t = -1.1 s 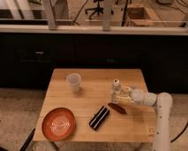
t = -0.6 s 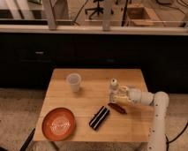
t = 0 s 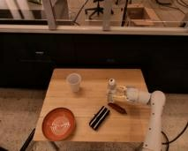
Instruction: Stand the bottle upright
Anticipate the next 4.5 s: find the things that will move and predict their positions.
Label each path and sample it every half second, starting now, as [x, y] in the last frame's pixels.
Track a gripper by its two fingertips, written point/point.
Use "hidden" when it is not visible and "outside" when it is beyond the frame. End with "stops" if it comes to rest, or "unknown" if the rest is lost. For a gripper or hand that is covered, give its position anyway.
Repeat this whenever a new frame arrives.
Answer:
clear plastic bottle with white cap: [111, 91] [110, 90] [109, 90] [108, 90] [108, 89] [108, 88] [107, 89] [107, 89] [106, 90] [108, 92]
robot's right gripper: [114, 95]/[114, 96] [112, 94]/[112, 95] [111, 94]/[111, 95] [110, 93]/[110, 94] [111, 92]/[110, 93] [110, 91]/[110, 92] [110, 92]/[109, 93] [110, 89]/[107, 97] [111, 85]/[107, 101] [111, 87]/[108, 100]

